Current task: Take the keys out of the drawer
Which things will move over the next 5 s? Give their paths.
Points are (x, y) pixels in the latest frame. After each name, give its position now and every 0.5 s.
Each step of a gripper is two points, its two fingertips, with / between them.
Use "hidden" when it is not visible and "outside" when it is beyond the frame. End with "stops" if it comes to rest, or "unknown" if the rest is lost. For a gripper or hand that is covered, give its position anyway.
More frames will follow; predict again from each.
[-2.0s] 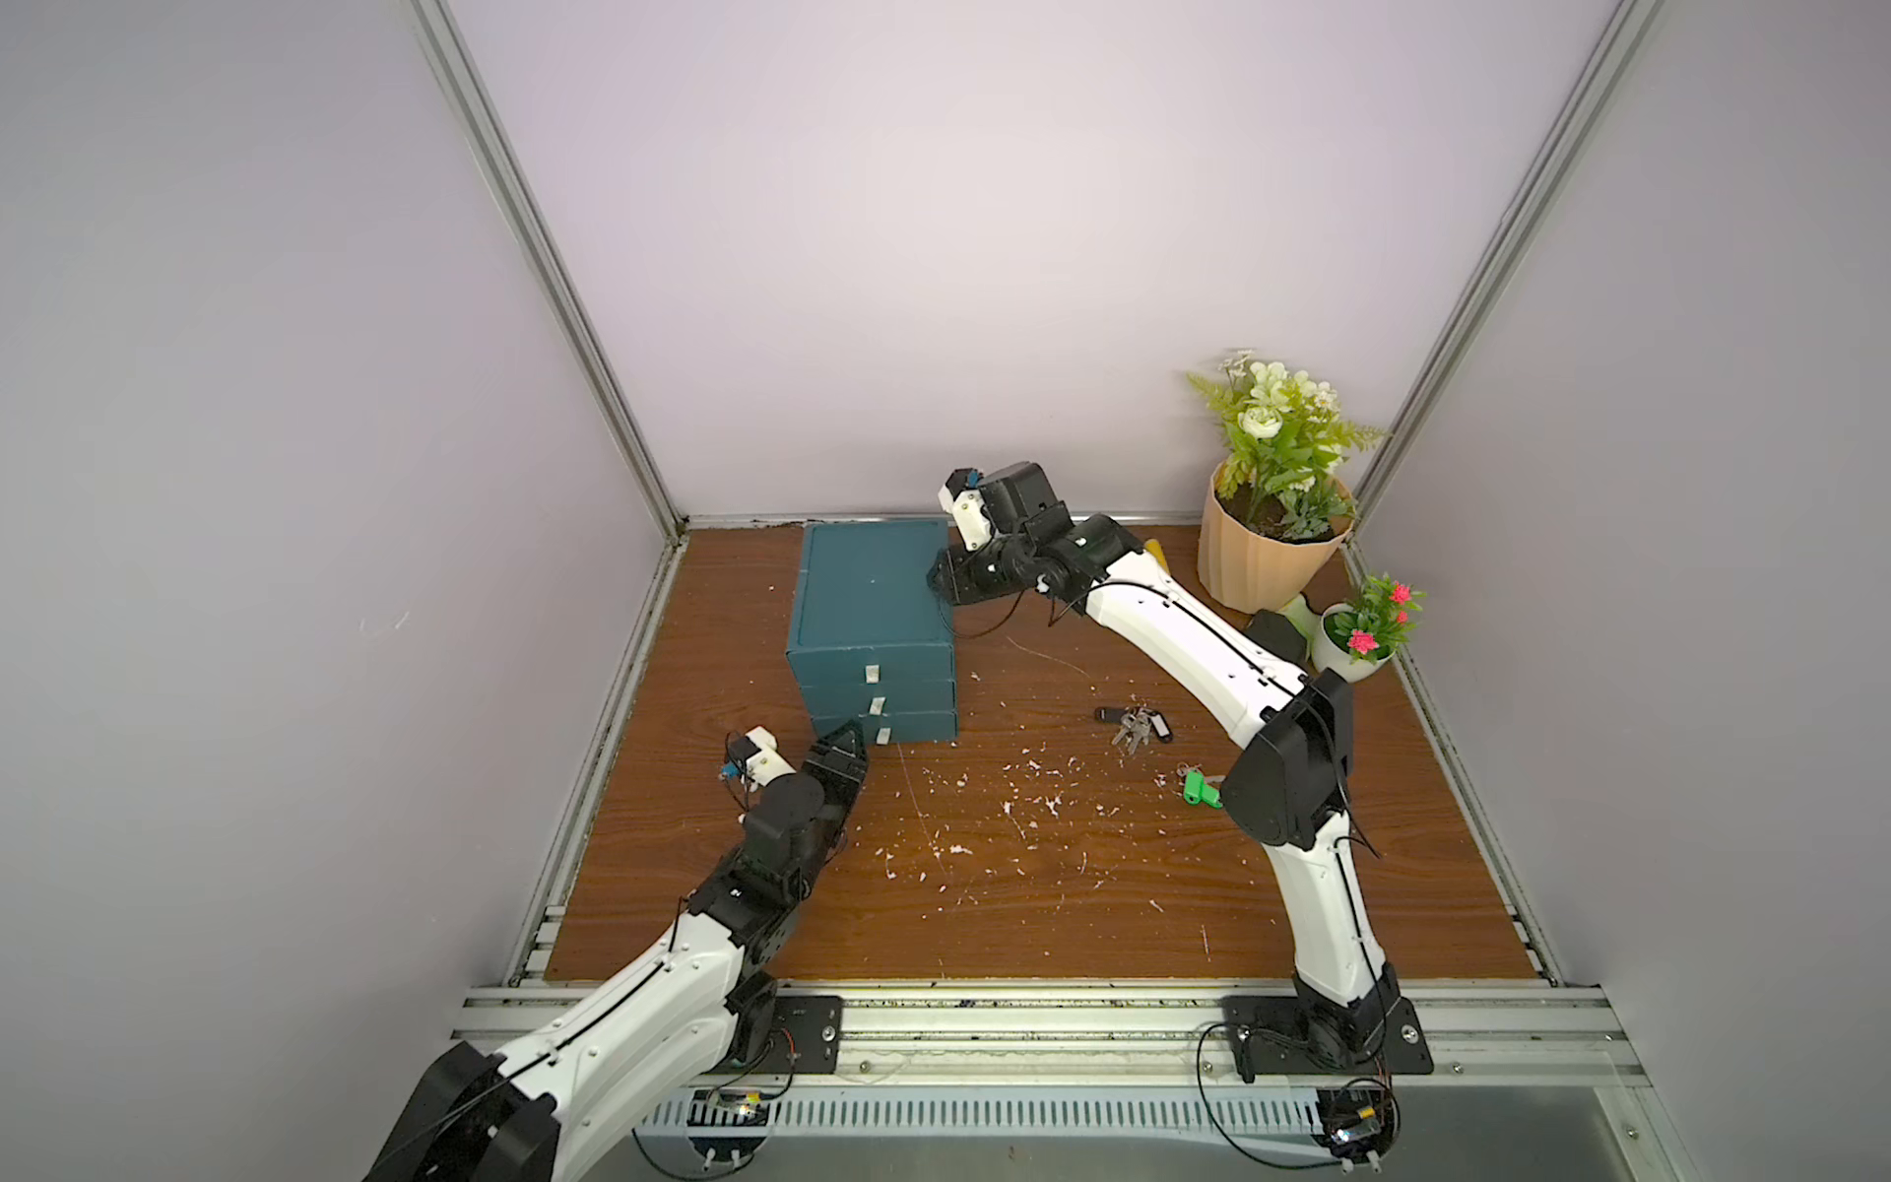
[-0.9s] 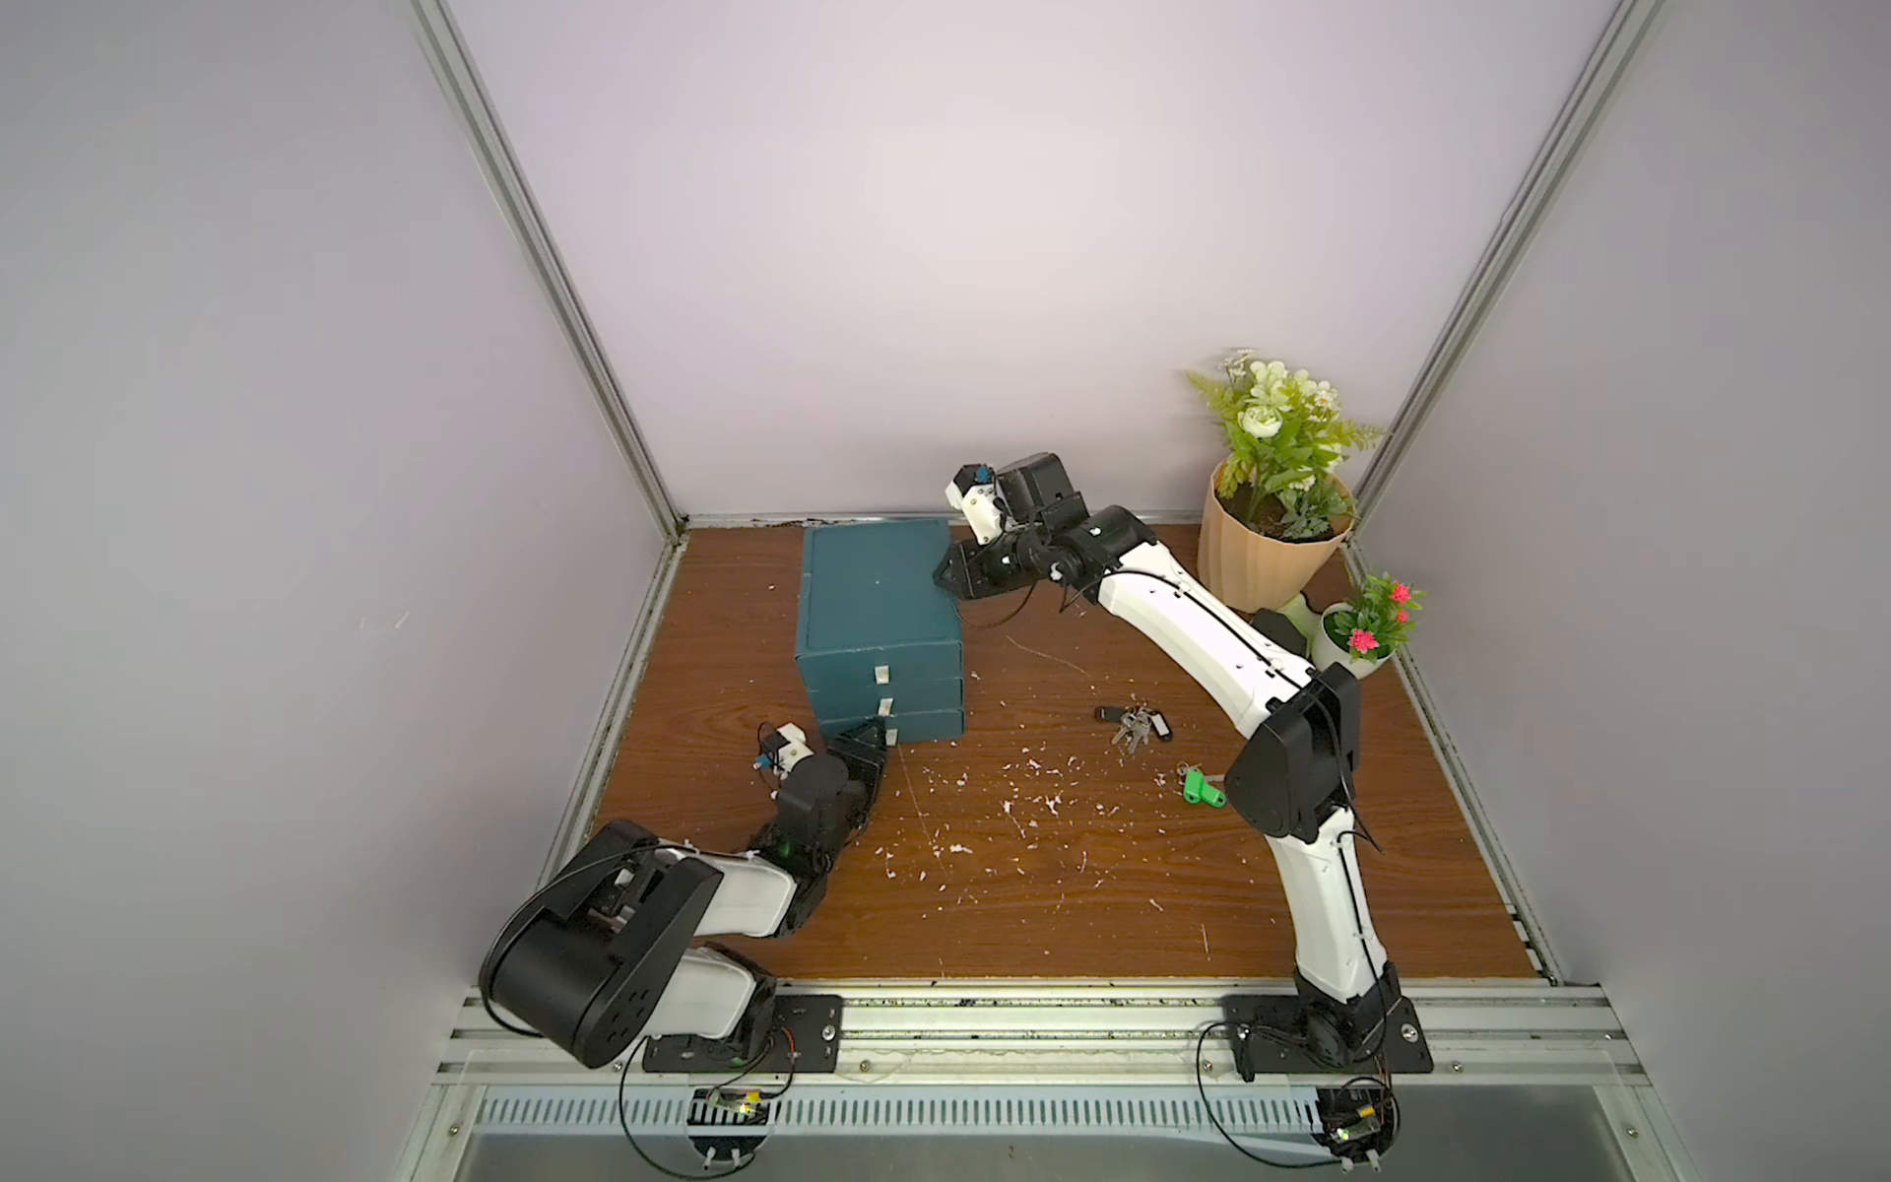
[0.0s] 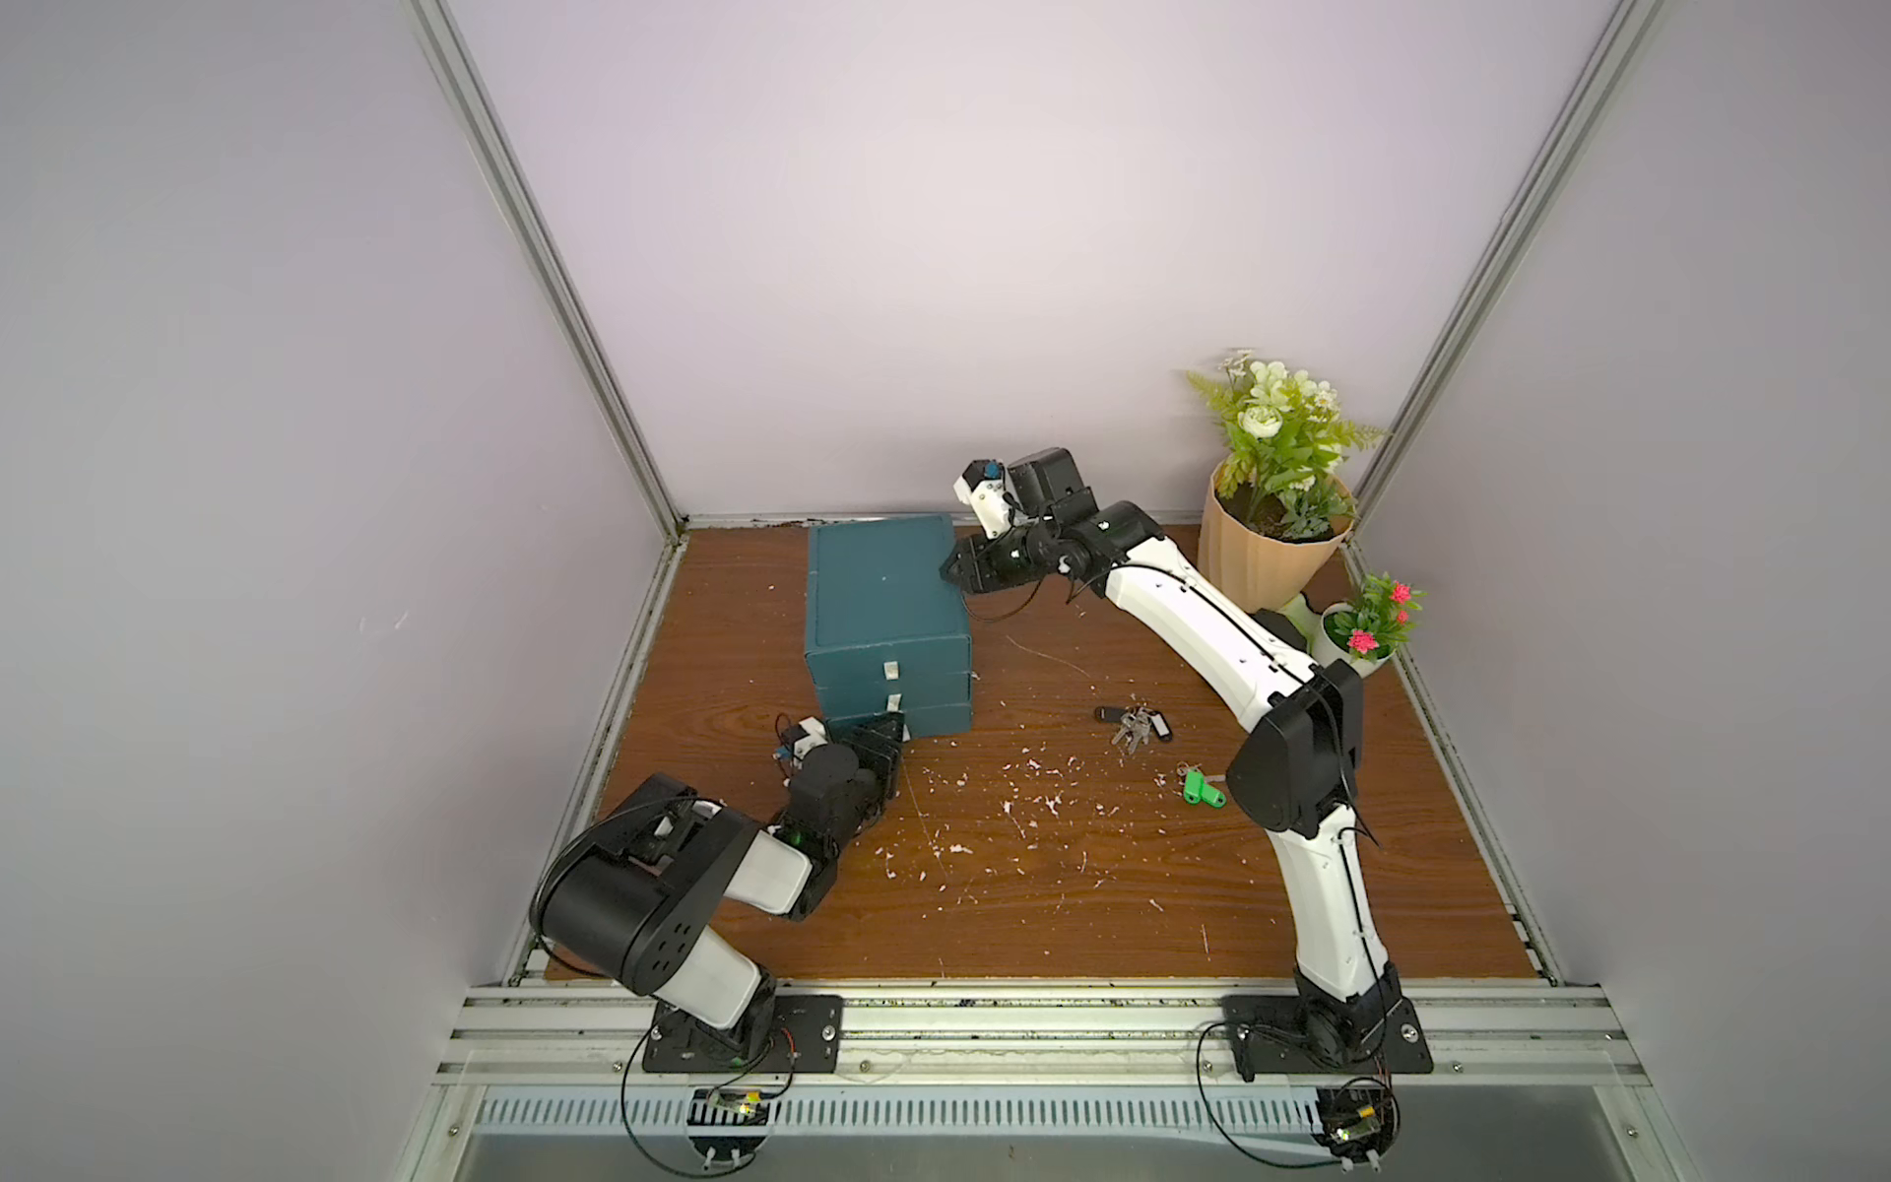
teal drawer: (895, 668) (898, 665) (898, 665) (901, 690) (901, 699) (901, 705) (901, 709) stops
robot's left gripper: (895, 740)/(898, 714) (902, 730)/(904, 714) (904, 723)/(904, 723) (903, 755)/(903, 755) (927, 778)/(927, 778) (873, 782)/(882, 760) (899, 696)/(917, 686) (920, 682)/(923, 681) (910, 714)/(913, 713) (907, 739)/(911, 738) (897, 766)/(901, 763)

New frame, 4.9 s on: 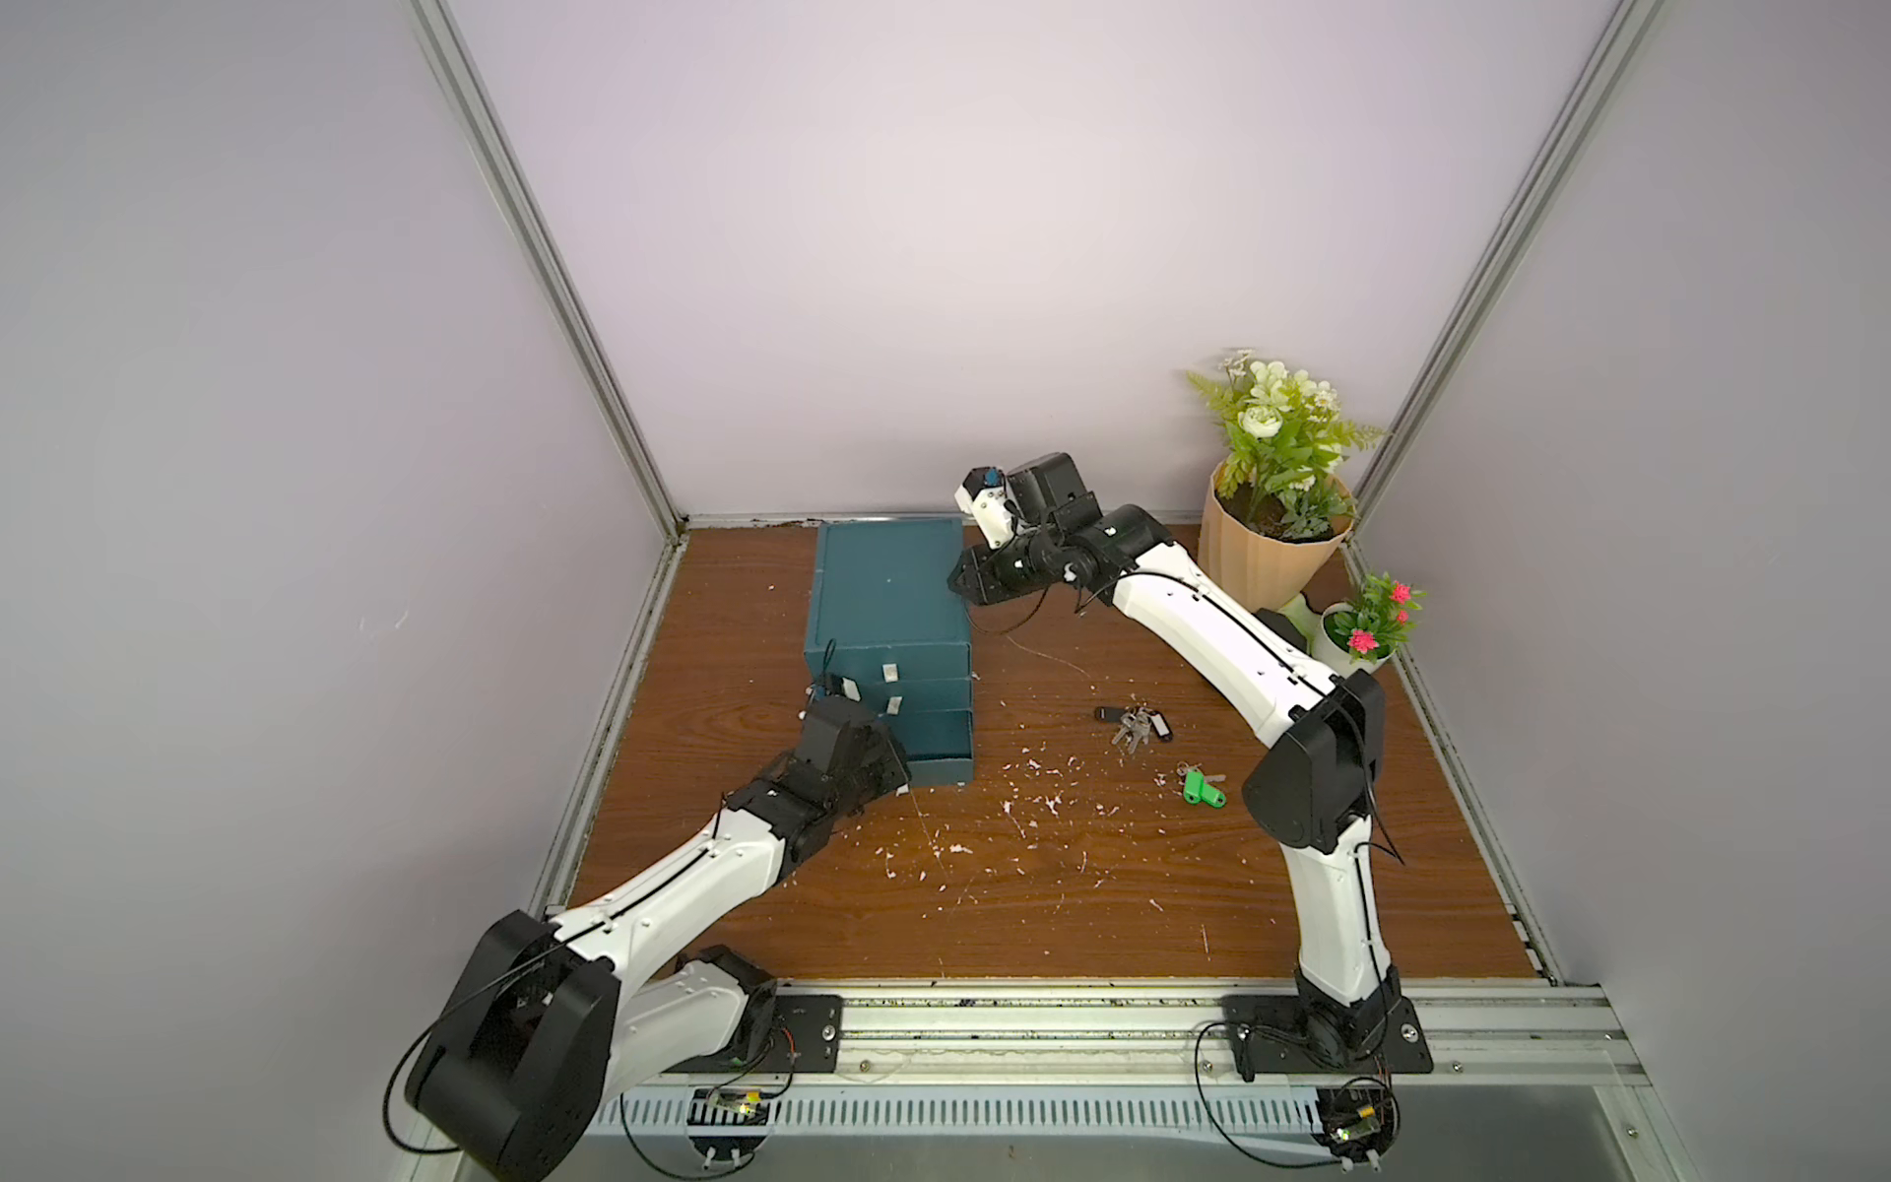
teal drawer: (895, 715) (895, 745) (897, 751) (898, 756) (898, 756) (898, 756) (898, 756) (898, 756) (898, 758) (904, 788) (914, 821)
keys with blue tag: hidden hidden hidden (875, 754) (875, 754) hidden (875, 754) (875, 754) (875, 755) (880, 780) (887, 809)
robot's left gripper: (900, 756)/(903, 754) (905, 795)/(909, 793) (903, 802)/(906, 799) (903, 811)/(905, 808) (891, 890)/(894, 887) (903, 718)/(915, 710) (798, 636)/(829, 620) (794, 655)/(829, 641) stops
robot's right gripper: (947, 582)/(964, 578) (945, 582)/(962, 578) (928, 591)/(953, 579) (932, 591)/(956, 580) (930, 588)/(955, 577) (924, 543)/(948, 527) (969, 714)/(979, 683) (908, 816)/(910, 779) (911, 831)/(912, 800) (913, 859)/(910, 832) (943, 910)/(937, 882)

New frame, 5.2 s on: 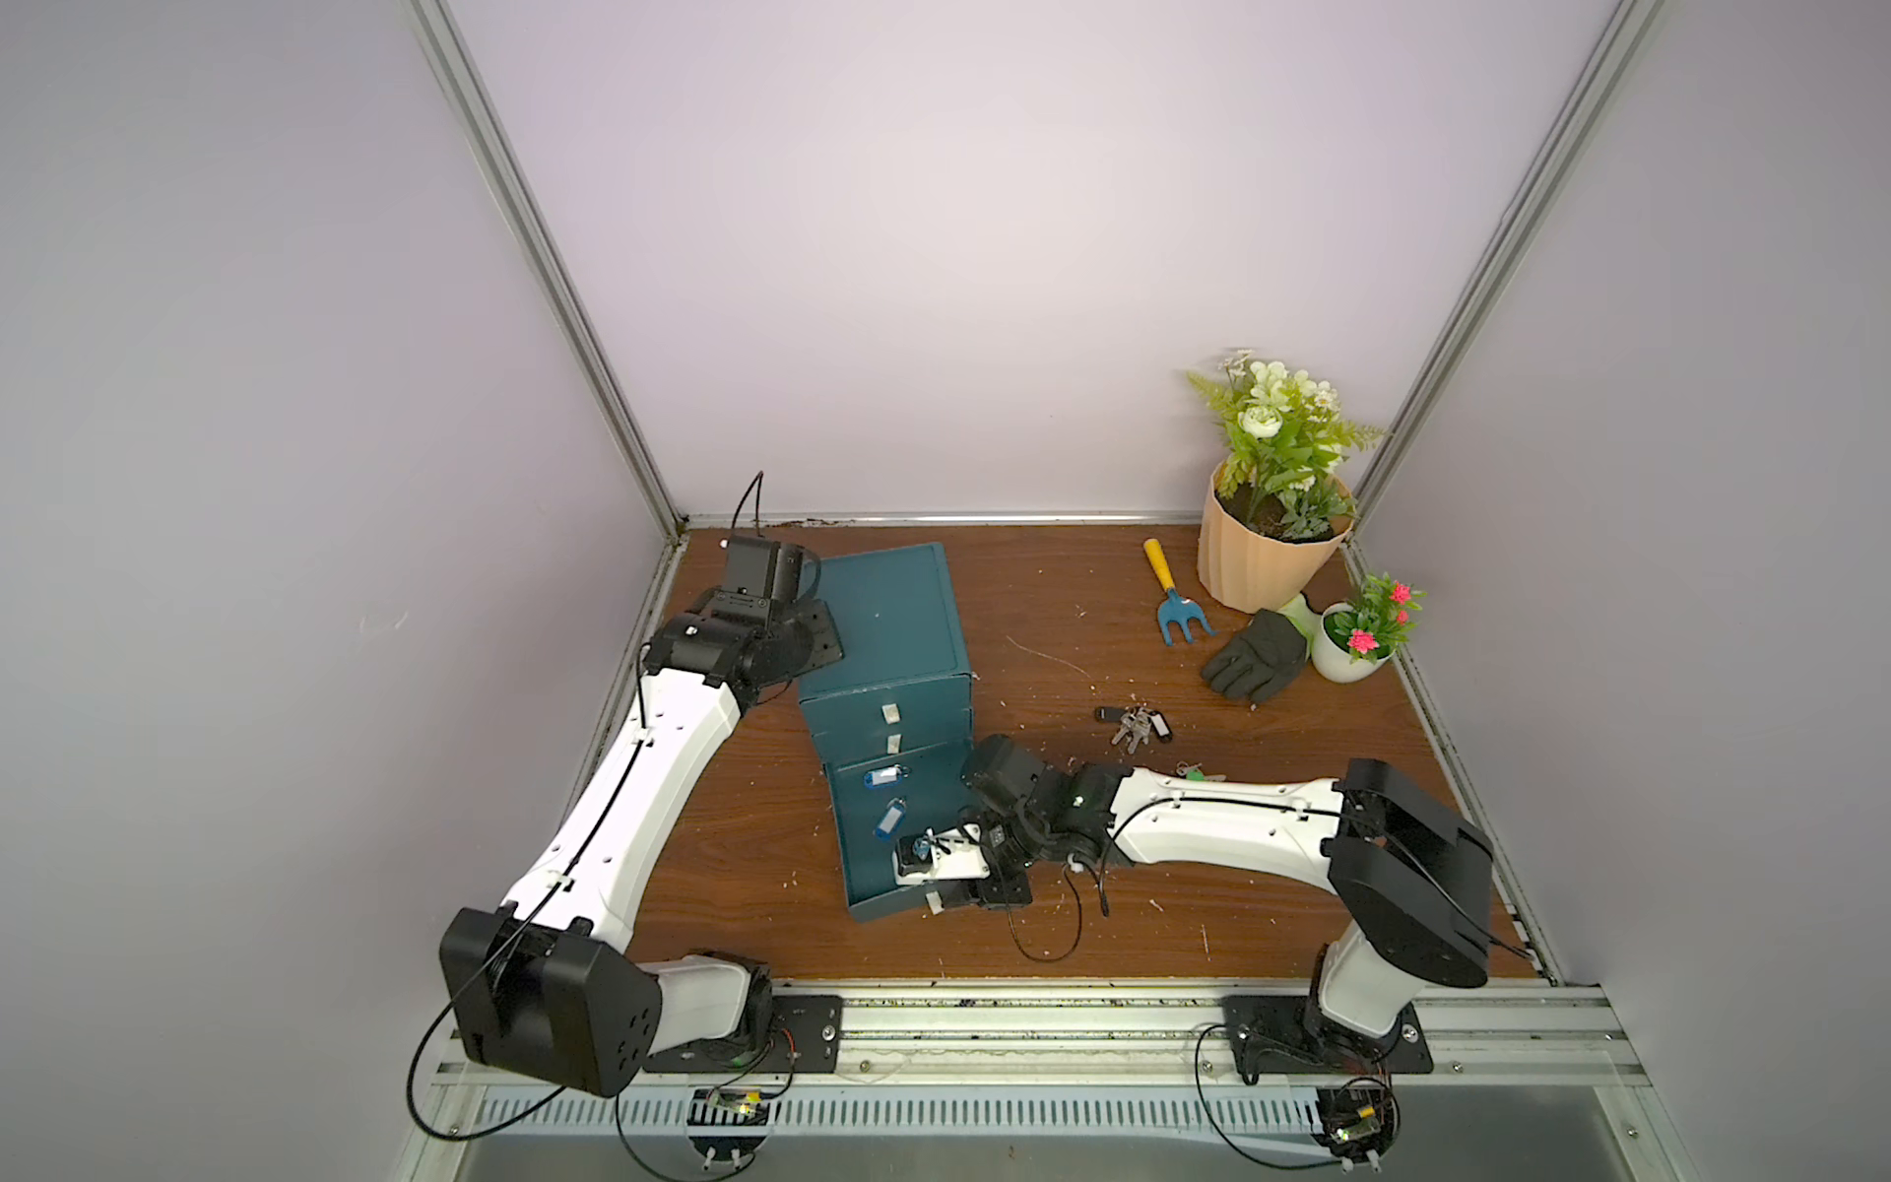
robot's left gripper: (801, 647)/(835, 633) (799, 652)/(832, 636) (761, 678)/(800, 657) (751, 685)/(791, 662) (752, 686)/(793, 664) (749, 658)/(790, 636) (754, 655)/(795, 633) (755, 683)/(797, 660) (755, 688)/(798, 665) (755, 688)/(798, 665) (745, 673)/(789, 650)
robot's right gripper: (940, 906)/(935, 877) (897, 843)/(895, 822) (893, 807)/(893, 785) (895, 813)/(894, 796) (894, 806)/(894, 802) (894, 777)/(894, 776) (908, 815)/(904, 787) (894, 815)/(891, 789) (891, 814)/(890, 800) (895, 817)/(894, 811) (894, 801)/(894, 799)

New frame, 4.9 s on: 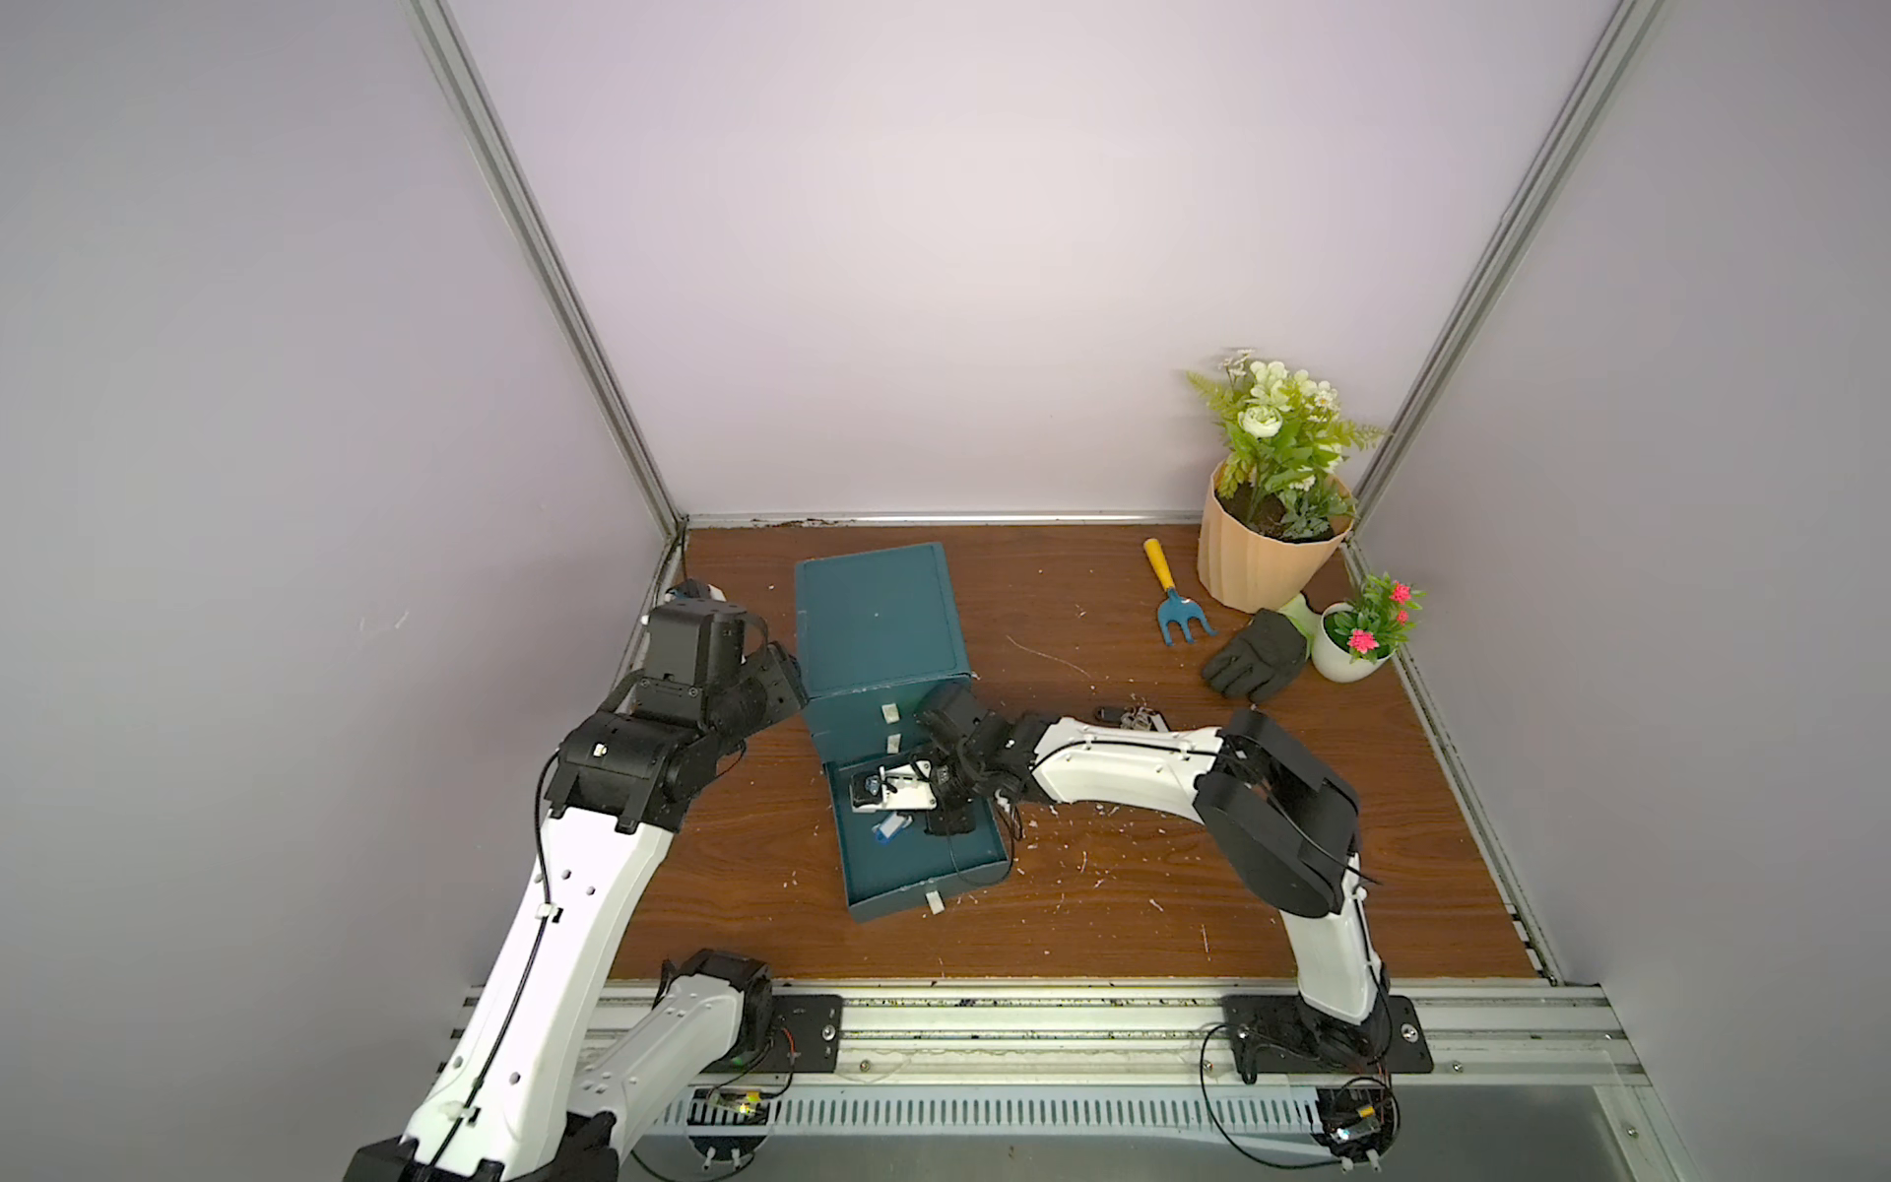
keys with blue tag: (892, 821) (916, 774) hidden hidden (1120, 813) hidden hidden hidden hidden hidden hidden
robot's left gripper: (750, 684)/(793, 661) (738, 632)/(783, 613) (798, 572)/(843, 562) (872, 563)/(915, 560) (835, 580)/(882, 573) (756, 656)/(799, 631) (756, 689)/(798, 660) (743, 713)/(786, 682) (739, 723)/(784, 692) stops
robot's right gripper: (896, 811)/(896, 810) (914, 754)/(914, 752) (1027, 770)/(1028, 769) (1101, 801)/(1113, 789) (1002, 755)/(1010, 734) (948, 785)/(947, 764) (921, 780)/(918, 757) (908, 782)/(905, 759) stops

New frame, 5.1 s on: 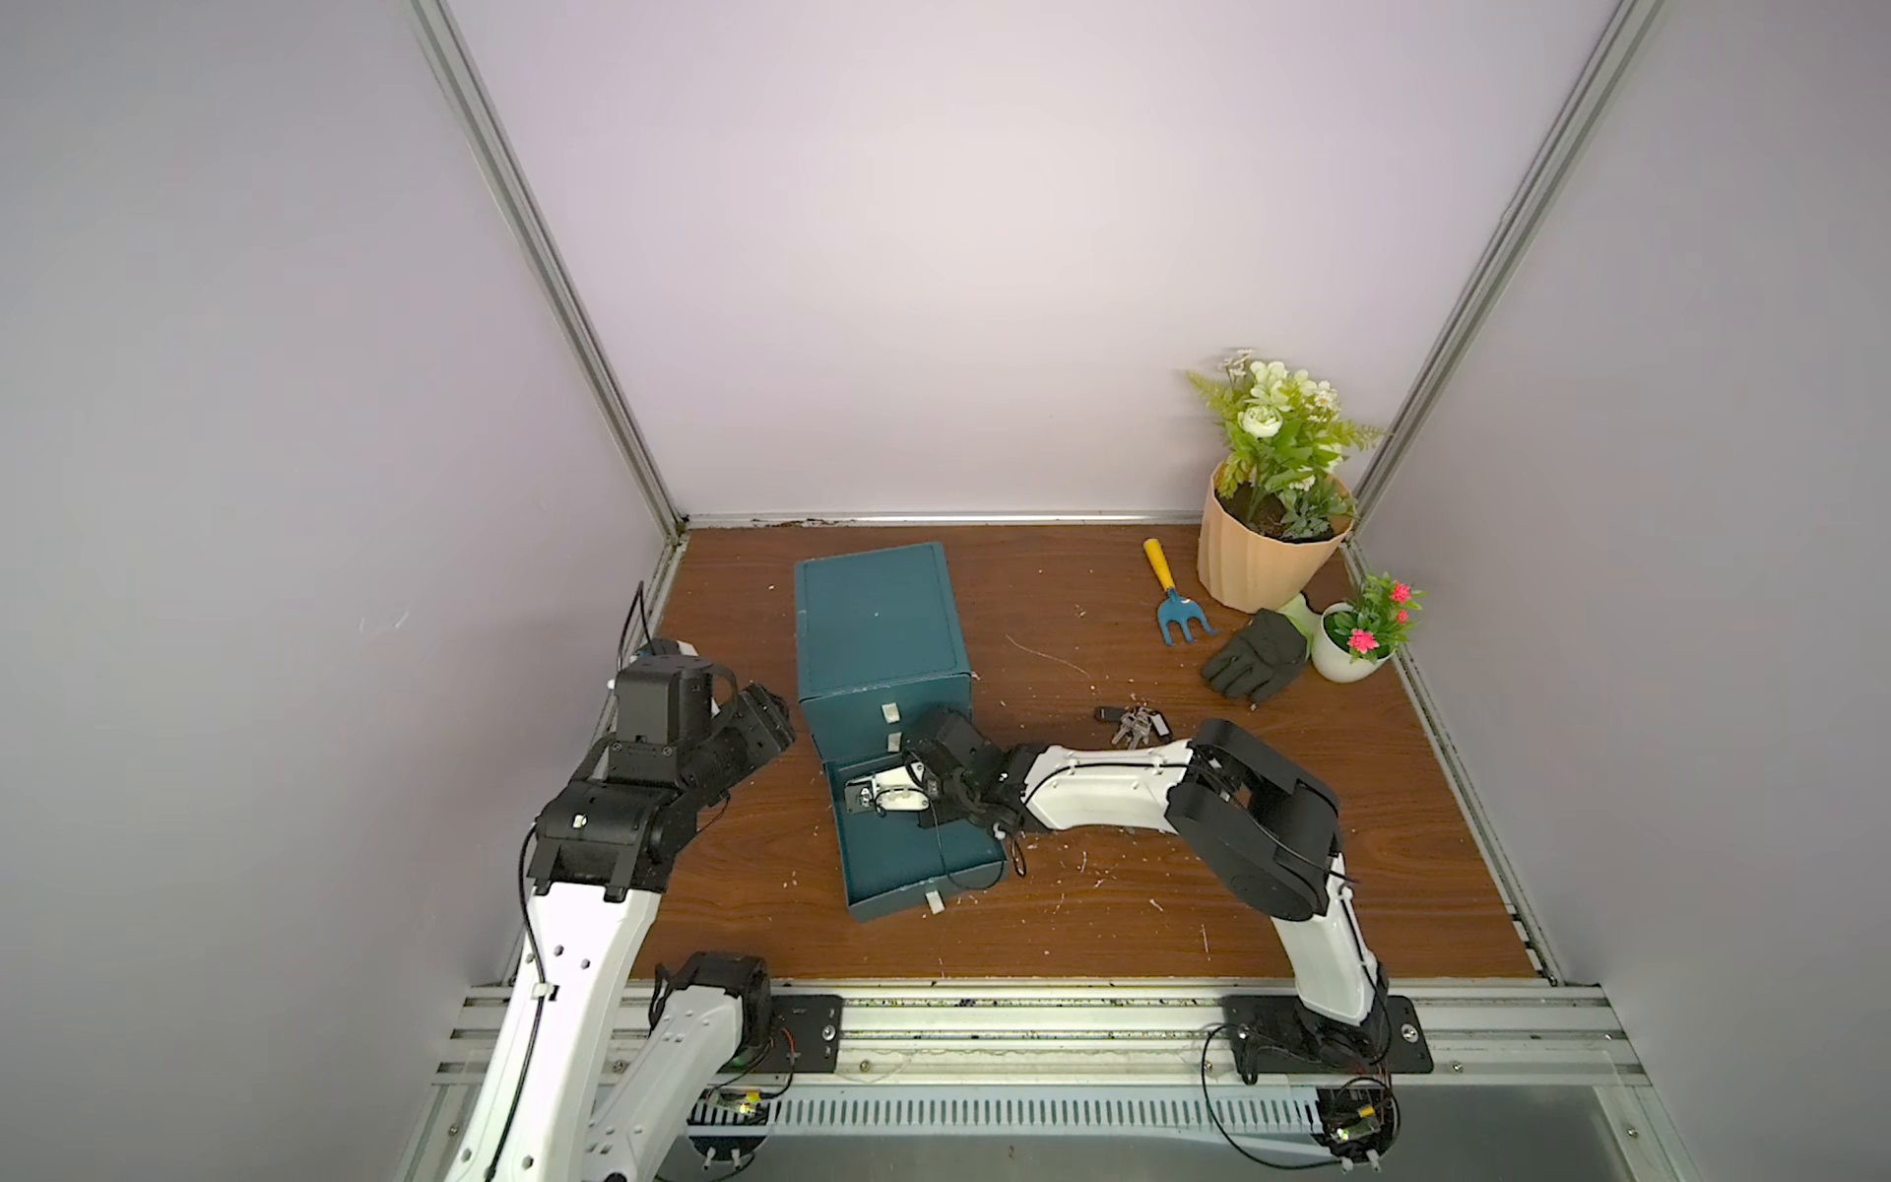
robot's left gripper: (736, 735)/(781, 702) (735, 735)/(781, 702) (733, 735)/(779, 702) (733, 735)/(780, 702) (734, 717)/(778, 685) (736, 681)/(777, 651) (739, 698)/(780, 668) stops
robot's right gripper: (904, 777)/(902, 761) (896, 766)/(895, 754) (910, 768)/(910, 767) (918, 765)/(918, 764) (910, 753)/(910, 752) (934, 772)/(937, 751) (923, 823)/(926, 793) (924, 806)/(932, 776) (918, 800)/(924, 783) (924, 793)/(925, 792) (914, 775)/(923, 753)

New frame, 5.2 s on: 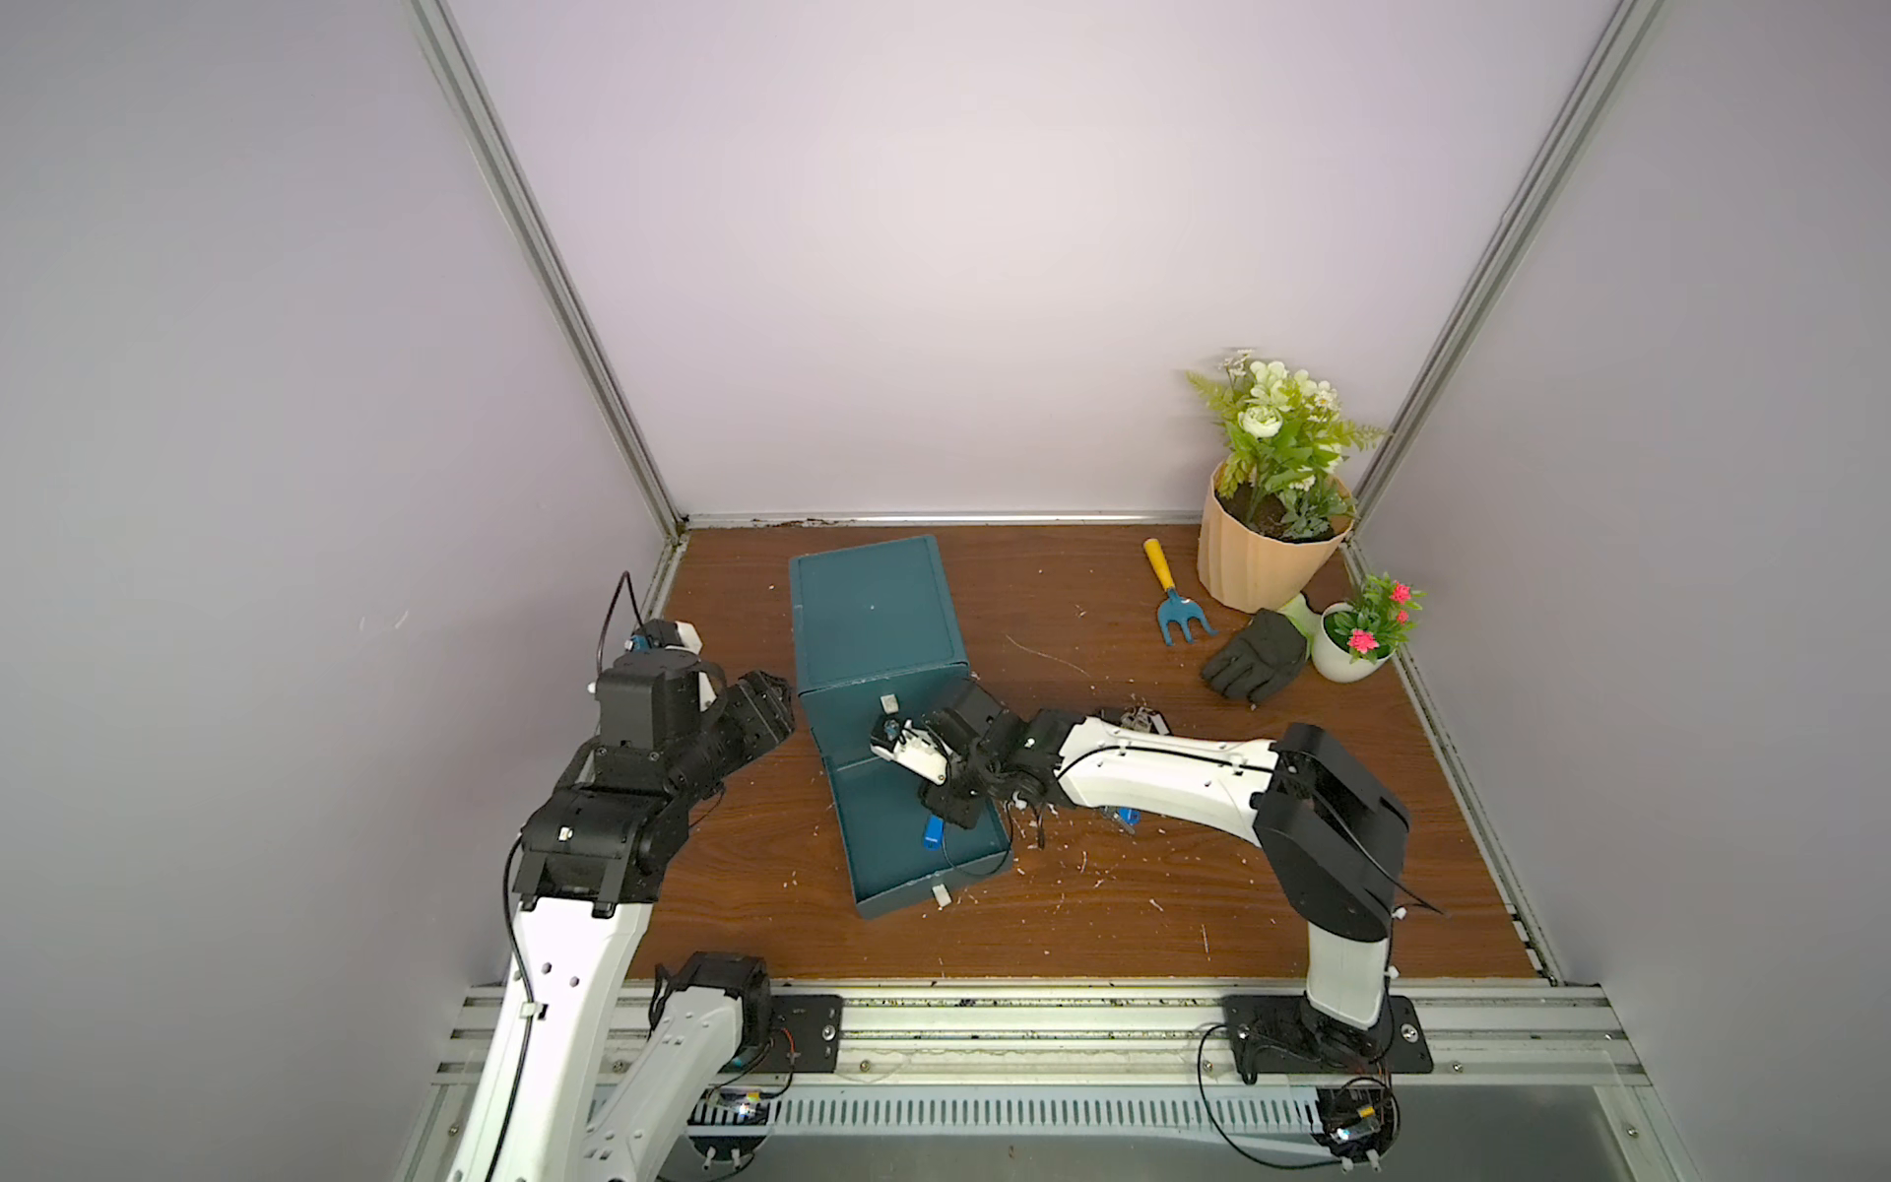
keys with blue tag: (934, 830) (937, 834) (942, 836) hidden (961, 844) (959, 844) (962, 849) hidden hidden hidden (1093, 777)
robot's left gripper: (738, 712)/(784, 683) (738, 712)/(785, 683) (738, 712)/(785, 683) (741, 719)/(789, 691) (742, 722)/(791, 695) (742, 724)/(791, 697) (743, 726)/(792, 699) (743, 726)/(792, 699) (745, 706)/(784, 687) (776, 758)/(792, 745) (789, 795)/(805, 778)
robot's right gripper: (921, 794)/(932, 769) (927, 812)/(941, 787) (926, 813)/(942, 788) (929, 821)/(947, 797) (927, 819)/(943, 797) (930, 824)/(949, 800) (940, 826)/(953, 809) (944, 817)/(945, 816) (938, 761)/(938, 760) (1099, 741)/(1100, 741) (1050, 694)/(1072, 682)

